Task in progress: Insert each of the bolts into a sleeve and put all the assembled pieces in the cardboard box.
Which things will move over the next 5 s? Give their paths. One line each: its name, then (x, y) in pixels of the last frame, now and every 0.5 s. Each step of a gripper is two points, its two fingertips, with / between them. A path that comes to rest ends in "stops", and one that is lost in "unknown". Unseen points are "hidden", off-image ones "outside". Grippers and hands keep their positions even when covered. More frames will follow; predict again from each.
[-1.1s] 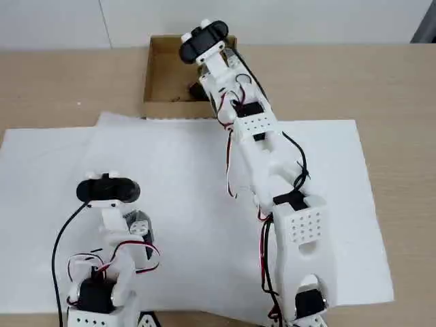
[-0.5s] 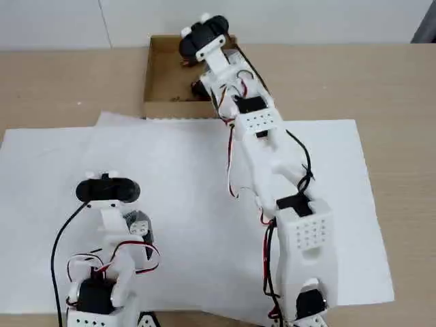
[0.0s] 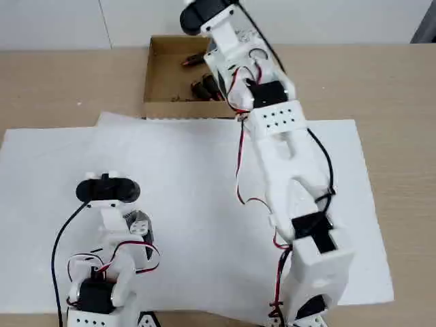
right gripper: (212, 45)/(232, 34) (258, 63)/(281, 56) (296, 90)/(322, 88) (301, 150)/(324, 152) (290, 179)/(309, 179) (281, 204)/(294, 203) (275, 211)/(284, 210) (274, 201)/(283, 200) stops

